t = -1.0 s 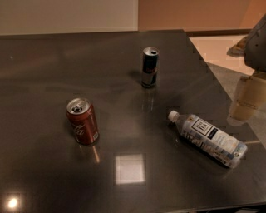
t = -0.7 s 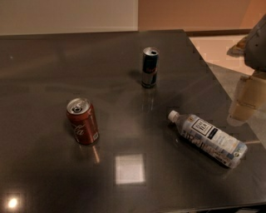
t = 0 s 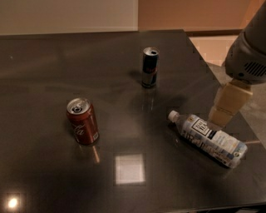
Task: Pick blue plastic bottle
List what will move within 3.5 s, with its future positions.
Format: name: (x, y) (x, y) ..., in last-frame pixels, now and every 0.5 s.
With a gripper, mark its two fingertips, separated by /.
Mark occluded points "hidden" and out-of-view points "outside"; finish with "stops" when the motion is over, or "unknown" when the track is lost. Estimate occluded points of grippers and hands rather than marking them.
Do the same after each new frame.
blue-labeled plastic bottle: (210, 139) (210, 139) (210, 139) (210, 139) (209, 139) (204, 135) (199, 122) (196, 112)
robot gripper: (214, 127)/(224, 67) (201, 140)/(217, 88) (197, 155)/(215, 107) (198, 161)/(216, 120) (202, 156)/(214, 131) (199, 149)/(209, 127) (195, 136)/(205, 114) (193, 126)/(203, 104)

